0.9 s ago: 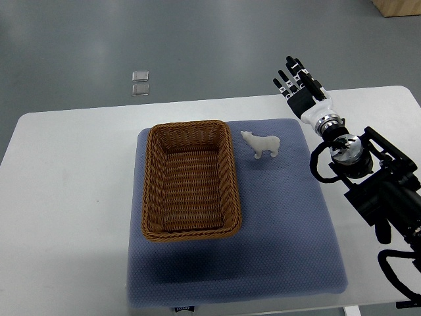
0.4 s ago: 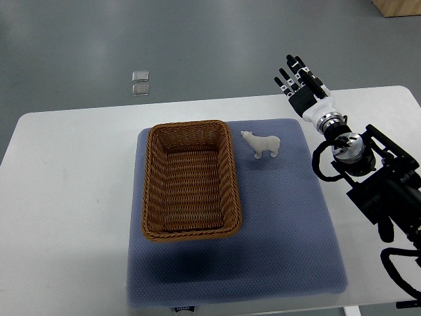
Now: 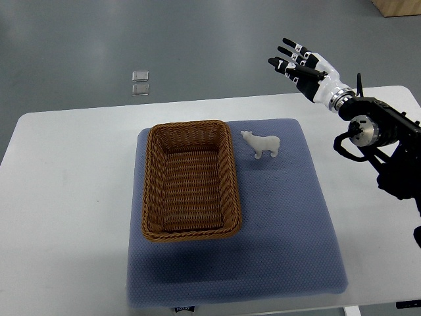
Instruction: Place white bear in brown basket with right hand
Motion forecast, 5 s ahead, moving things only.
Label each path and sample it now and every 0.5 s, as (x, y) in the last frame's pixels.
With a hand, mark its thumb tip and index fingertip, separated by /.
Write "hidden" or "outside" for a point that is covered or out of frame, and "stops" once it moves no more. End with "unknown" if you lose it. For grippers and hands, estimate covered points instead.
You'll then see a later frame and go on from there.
white toy bear: (261, 144) (261, 144) (261, 144) (261, 144) (260, 137) (251, 97) (237, 64) (168, 122) (190, 151) (199, 159) (197, 159)
right robot hand: (270, 61)/(284, 40) (276, 112)/(259, 78) (260, 133)/(240, 101) (256, 151)/(239, 120) (256, 151)/(245, 123) (247, 112)/(239, 84) (232, 80)/(226, 50) (169, 138)/(157, 110) (189, 166)/(180, 141) (197, 174)/(191, 148) (197, 177)/(188, 145)

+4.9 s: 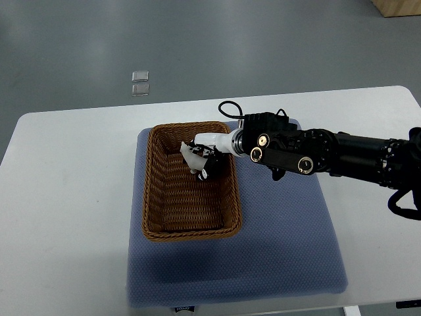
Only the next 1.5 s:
right robot hand: (199, 178)/(191, 146) (189, 171)/(175, 139) (198, 108)/(192, 76) (207, 45)/(210, 14)

